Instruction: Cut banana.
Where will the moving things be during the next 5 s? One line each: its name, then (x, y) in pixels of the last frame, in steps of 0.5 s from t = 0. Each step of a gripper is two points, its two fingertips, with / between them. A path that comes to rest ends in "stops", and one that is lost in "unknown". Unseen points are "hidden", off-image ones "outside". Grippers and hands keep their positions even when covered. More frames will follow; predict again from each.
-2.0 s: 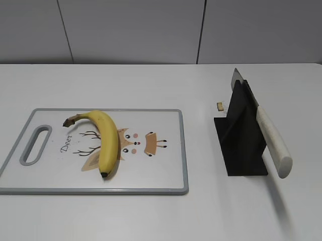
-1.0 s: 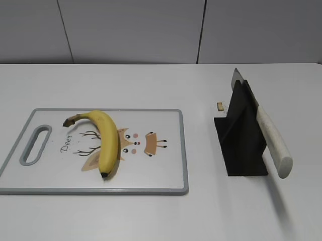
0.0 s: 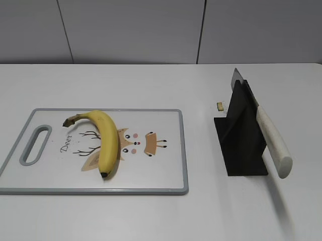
white-handled knife: (262, 124) (262, 124) (262, 124) (262, 124) (262, 124) (262, 124) (262, 124) (262, 124) (262, 123) (263, 119) (270, 103)
robot's right gripper: outside outside outside outside (281, 125)/(318, 123) (260, 135)/(295, 135) (255, 156)/(287, 157) (255, 157)/(281, 158) (263, 164)/(274, 165) (263, 162)/(274, 163) (270, 144)/(281, 145)

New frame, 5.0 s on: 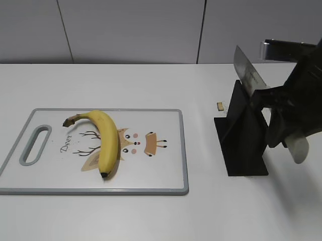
white-handled knife: (270, 103) (279, 85) (265, 54) (222, 41) (162, 64) (137, 79) (121, 91) (120, 90) (117, 95) (119, 105) (123, 123)
robot's left gripper: outside outside outside outside outside (38, 57)/(40, 91) (52, 73)/(53, 102) (56, 84)/(57, 110) (56, 103)/(56, 104) (58, 108)/(58, 109) (64, 130)/(64, 131)
robot's right gripper: (270, 144)/(281, 145) (283, 128)/(295, 128) (287, 99)/(296, 97) (253, 71)/(259, 66) (208, 80)/(209, 73) (181, 98)/(181, 91) (172, 100)/(172, 94) (172, 99)/(171, 93) (170, 105)/(170, 99) (171, 117)/(171, 111) (173, 132)/(174, 125)

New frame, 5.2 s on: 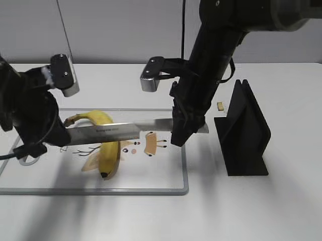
white-handled knife: (124, 131) (125, 142) (124, 150) (123, 148) (122, 154) (121, 158) (121, 147) (120, 134) (124, 121) (131, 110) (139, 99)
robot's left gripper: (68, 138)/(68, 139) (70, 148)/(70, 149) (67, 157)/(68, 158) (68, 156)/(68, 157) (69, 159)/(69, 160) (71, 166)/(71, 167) (70, 165)/(71, 166) (64, 144)/(64, 144) (60, 132)/(61, 137) (57, 97)/(66, 127) (3, 79)/(26, 101)
robot's right gripper: (175, 142)/(177, 136) (177, 154)/(179, 146) (175, 160)/(177, 152) (174, 158)/(176, 149) (175, 164)/(176, 156) (173, 172)/(175, 163) (173, 171)/(175, 162) (172, 144)/(174, 135) (174, 137)/(175, 128) (177, 126)/(177, 119) (182, 110)/(184, 104)

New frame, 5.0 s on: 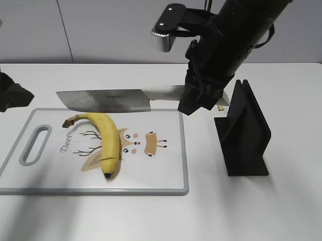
white-handled knife: (139, 99) (175, 94) (212, 76) (276, 60) (289, 80) (278, 96) (266, 111) (261, 119) stops
robot's left gripper: (3, 79)/(26, 101) outside outside outside stops
robot's right gripper: (182, 110)/(184, 104) (201, 110)/(207, 106) (230, 102)/(240, 100) (289, 92)/(301, 92) (297, 114)/(310, 115) (278, 126)/(290, 126) (265, 142)/(276, 142) (254, 145)/(279, 144) (271, 119)/(308, 107) outside outside

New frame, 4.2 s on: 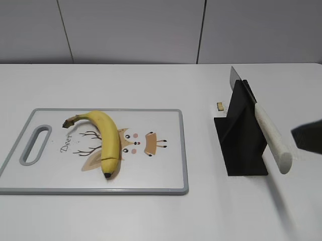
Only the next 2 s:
robot's right gripper: (303, 140)/outside outside outside stops

